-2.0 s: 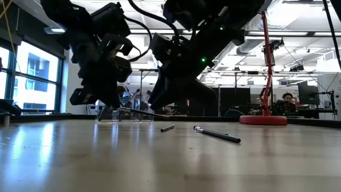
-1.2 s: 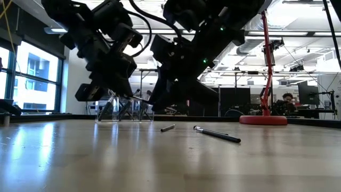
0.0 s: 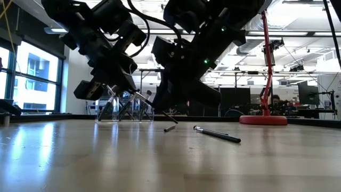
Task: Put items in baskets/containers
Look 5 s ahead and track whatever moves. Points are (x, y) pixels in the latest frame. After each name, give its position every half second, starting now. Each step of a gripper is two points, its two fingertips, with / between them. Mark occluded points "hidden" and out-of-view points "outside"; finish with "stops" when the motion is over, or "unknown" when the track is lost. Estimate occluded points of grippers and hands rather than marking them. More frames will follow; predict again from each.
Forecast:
thin black makeup brush: (156, 107) (160, 104) (164, 102) (168, 103) (176, 98) (158, 80) (139, 62) (123, 73) (115, 86) (110, 94) (107, 101)
robot's left gripper: (134, 92)/(134, 92) (135, 90)/(135, 90) (139, 87)/(139, 87) (139, 96)/(142, 92) (123, 84)/(127, 79) (90, 68)/(92, 65) (80, 64)/(81, 61) (79, 65)/(80, 62) (78, 65)/(80, 61) (78, 65)/(79, 62) (79, 68)/(80, 64)
robot's right gripper: (155, 111)/(153, 107) (154, 111)/(151, 106) (153, 109)/(153, 109) (157, 113)/(157, 112) (172, 106)/(172, 106) (145, 73)/(145, 73) (132, 56)/(132, 56) (105, 62)/(105, 62) (107, 77)/(107, 77) (106, 77)/(108, 78) (119, 56)/(121, 58)

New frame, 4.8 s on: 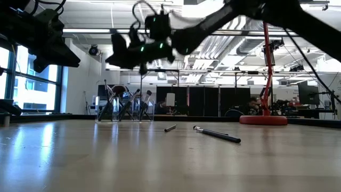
black brush with silver tip: (171, 128) (171, 128) (171, 128) (171, 128) (171, 128) (171, 128) (171, 128) (171, 128) (171, 128) (168, 127) (163, 126)
robot's left gripper: (78, 66)/(80, 62) (91, 68)/(92, 64) (122, 78)/(125, 75) (156, 88)/(156, 87) (177, 88)/(175, 89) (171, 92)/(173, 90) (169, 94)/(168, 93) (175, 98)/(170, 101) (178, 115)/(172, 118) (178, 126)/(171, 129) (188, 113)/(185, 116)
robot's right gripper: (106, 60)/(109, 62) (157, 70)/(157, 70) (231, 76)/(231, 76) (261, 79)/(261, 79) (255, 77)/(255, 77) (246, 77)/(246, 77) (245, 81)/(245, 81) (245, 81)/(245, 81) (245, 82)/(245, 82) (246, 84)/(246, 84) (246, 85)/(246, 85)

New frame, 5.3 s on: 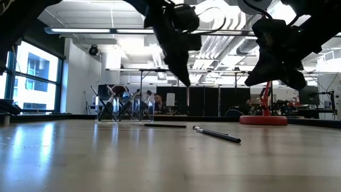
black brush with silver tip: (159, 125) (163, 125) (167, 124) (169, 124) (170, 124) (167, 124) (162, 126) (159, 127) stops
robot's left gripper: (189, 87)/(189, 86) (167, 88)/(167, 87) (150, 91)/(151, 90) (150, 92)/(151, 90) (141, 97)/(142, 96) (142, 97)/(142, 96) (134, 111)/(134, 110) (126, 127)/(126, 126) (123, 125)/(122, 124) (128, 123)/(127, 124) (129, 124)/(128, 125)
robot's right gripper: (246, 85)/(246, 85) (246, 85)/(247, 85) (223, 74)/(224, 75) (195, 105)/(197, 105) (177, 119)/(181, 119) (187, 140)/(187, 140) (186, 145)/(186, 145) stops

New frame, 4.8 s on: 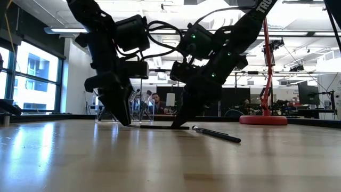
black brush with silver tip: (159, 127) (158, 127) (158, 127) (158, 127) (158, 127) (163, 126) (168, 126) stops
robot's left gripper: (129, 124)/(127, 125) (132, 129)/(130, 130) (128, 132)/(125, 134) (118, 138)/(117, 138) (124, 131)/(124, 131) (136, 118)/(136, 118) (144, 110)/(144, 110) (145, 108)/(145, 108) (140, 117)/(140, 117) (139, 131)/(138, 132) (137, 129)/(137, 129)
robot's right gripper: (185, 146)/(185, 146) (184, 145)/(183, 145) (183, 145)/(183, 145) (182, 145)/(182, 145) (180, 124)/(180, 124) (180, 111)/(180, 109) (176, 113)/(175, 110) (177, 120)/(179, 117) (177, 120)/(179, 117) (178, 120)/(179, 117) (176, 118)/(177, 115)

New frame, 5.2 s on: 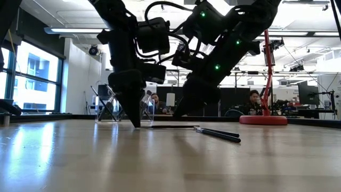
black brush with silver tip: (168, 126) (174, 125) (177, 126) (180, 126) (183, 126) (187, 122) (199, 106) (206, 86) (172, 63) (141, 67) (136, 76)
robot's left gripper: (137, 127)/(137, 127) (141, 127)/(141, 127) (149, 129)/(149, 129) (151, 129)/(151, 129) (150, 129)/(150, 129) (153, 108)/(153, 108) (149, 69)/(149, 69) (129, 66)/(129, 66) (116, 66)/(116, 66) (116, 60)/(116, 60) (104, 68)/(104, 68)
robot's right gripper: (174, 117)/(175, 114) (177, 121)/(177, 117) (188, 128)/(186, 124) (190, 137)/(188, 134) (196, 139)/(196, 138) (198, 131)/(198, 131) (195, 110)/(195, 109) (205, 85)/(205, 85) (166, 64)/(166, 64) (136, 67)/(136, 67) (136, 79)/(136, 79)

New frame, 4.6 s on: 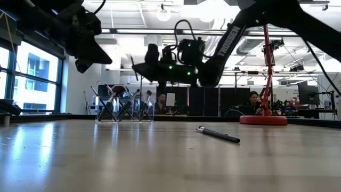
black brush with silver tip: (134, 68) (136, 78) (140, 91) (142, 102) stops
robot's left gripper: (113, 61)/(113, 61) (104, 69)/(104, 69) (103, 70)/(103, 70) (103, 70)/(103, 70) (107, 68)/(107, 68) (111, 64)/(111, 64) (121, 42)/(121, 42) (129, 49)/(129, 49) (121, 51)/(121, 51) (118, 58)/(118, 58) (118, 58)/(118, 58)
robot's right gripper: (133, 66)/(133, 67) (136, 82)/(136, 82) (137, 84)/(138, 85) (136, 80)/(137, 81) (131, 60)/(131, 60) (172, 71)/(172, 71) (215, 71)/(215, 71) (210, 63)/(211, 63) (203, 61)/(203, 61) (221, 102)/(221, 102) (212, 113)/(218, 115)

